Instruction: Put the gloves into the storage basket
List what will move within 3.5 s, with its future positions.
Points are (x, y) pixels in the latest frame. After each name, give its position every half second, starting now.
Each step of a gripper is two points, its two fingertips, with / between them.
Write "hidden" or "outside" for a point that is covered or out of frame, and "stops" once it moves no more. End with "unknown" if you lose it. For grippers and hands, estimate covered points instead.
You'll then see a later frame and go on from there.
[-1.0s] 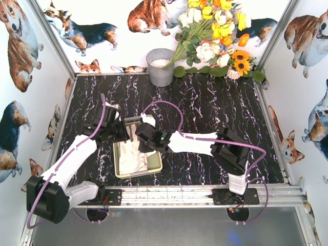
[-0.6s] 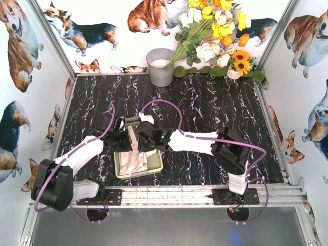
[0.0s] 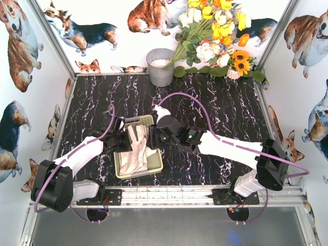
robot's left gripper: (130, 150)/(132, 150) (130, 150)/(132, 150) (130, 150)/(132, 149) (115, 119)/(130, 117) (86, 126)/(104, 120) (90, 129)/(106, 125) (95, 117)/(112, 116) (95, 117)/(112, 116)
robot's right gripper: (147, 144)/(153, 143) (139, 160)/(140, 159) (141, 164)/(141, 164) (144, 147)/(150, 143) (208, 120)/(223, 123) (220, 133)/(237, 135) (214, 127)/(230, 127) (214, 122)/(230, 121)

